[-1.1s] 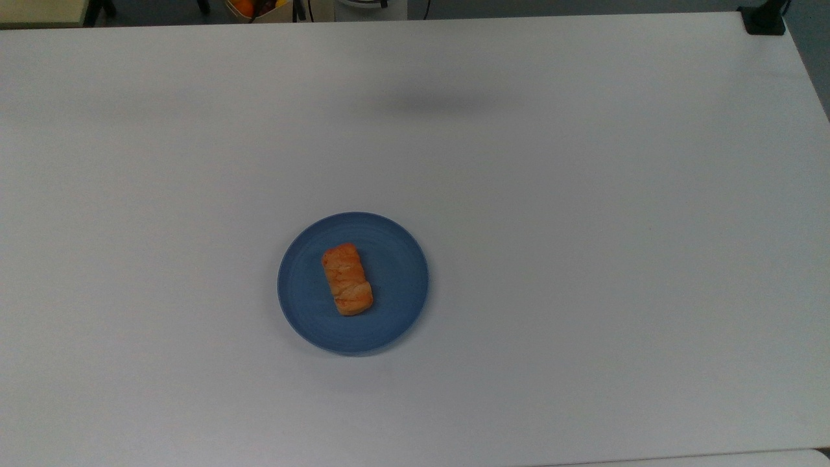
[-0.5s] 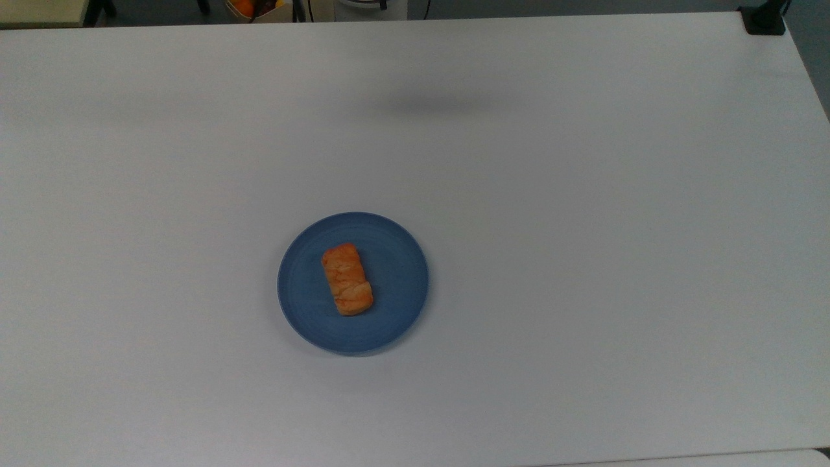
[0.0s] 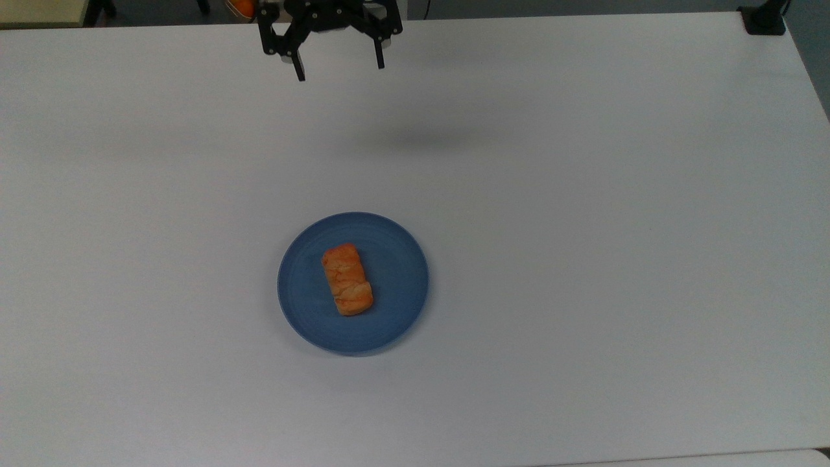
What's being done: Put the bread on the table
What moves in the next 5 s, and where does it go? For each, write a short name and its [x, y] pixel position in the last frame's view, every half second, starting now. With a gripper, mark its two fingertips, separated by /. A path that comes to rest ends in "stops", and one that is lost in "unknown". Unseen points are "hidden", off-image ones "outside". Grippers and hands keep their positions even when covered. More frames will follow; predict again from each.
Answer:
golden-brown bread: [348, 279] [348, 279] [348, 279] [348, 279] [348, 279] [348, 279] [345, 281] [346, 274] [403, 237] [496, 211] [555, 218]
gripper: [305, 76]/[377, 65] [301, 153]/[371, 141] [306, 217]/[371, 207] [314, 252]/[375, 242] [314, 271]/[373, 262] [312, 275]/[370, 265] [326, 280]/[356, 275] [328, 275]/[354, 271] [370, 236]/[399, 232] [478, 206]/[509, 202] [549, 213]/[577, 208]

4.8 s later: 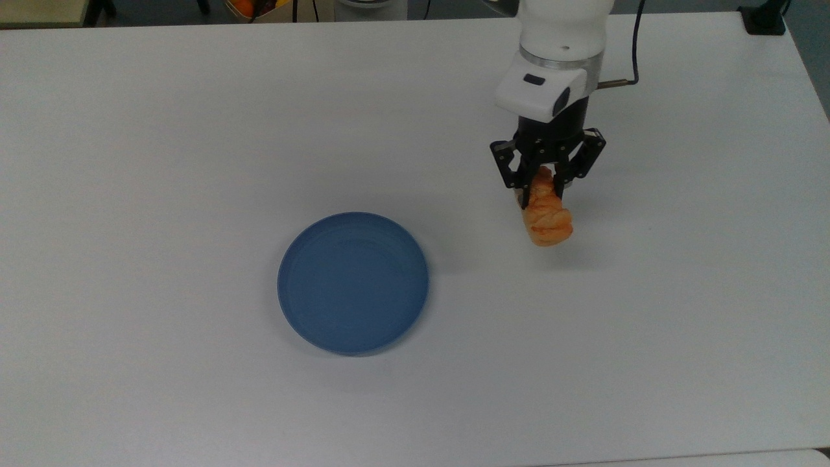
golden-brown bread: [546, 208] [571, 235] [592, 259] [601, 268] stops
gripper: [528, 206]/[557, 202] [564, 233]/[591, 229] [579, 258]/[606, 255] [586, 265]/[615, 262] [574, 263]/[630, 255] [558, 242]/[621, 238] [487, 164]/[558, 167] [413, 51]/[486, 58] [364, 6]/[435, 11] [356, 23]/[427, 21] [350, 27]/[423, 18]

